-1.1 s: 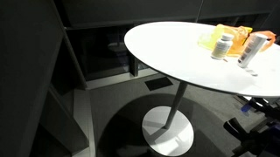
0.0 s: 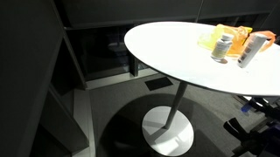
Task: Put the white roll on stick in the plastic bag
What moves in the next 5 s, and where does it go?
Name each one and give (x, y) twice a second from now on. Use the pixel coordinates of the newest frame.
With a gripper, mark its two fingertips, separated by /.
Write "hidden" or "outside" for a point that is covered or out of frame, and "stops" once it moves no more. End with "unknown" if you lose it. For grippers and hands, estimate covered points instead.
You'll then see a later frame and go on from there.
white roll-on stick: (252, 51) (252, 51) (252, 51) (252, 51) (252, 51) (252, 51) (257, 48) (267, 37) (271, 31) (266, 29) (256, 28)
black robot gripper: outside outside outside (271, 15)/(278, 19) (263, 21)/(275, 25) (254, 36)/(267, 35) (257, 37)/(270, 34) (270, 25)/(278, 25) (275, 17)/(278, 19) (270, 15)/(278, 17) (258, 16)/(268, 15)

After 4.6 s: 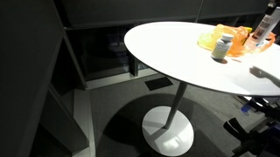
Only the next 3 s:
white roll-on stick: (265, 29) (254, 28) (245, 30) (240, 37) (239, 40) stops
black robot gripper: (269, 14)/(278, 16) (255, 17)/(266, 15) (244, 20)/(255, 17) (239, 25)/(252, 22) (243, 22)/(259, 20) (249, 18)/(264, 16) outside

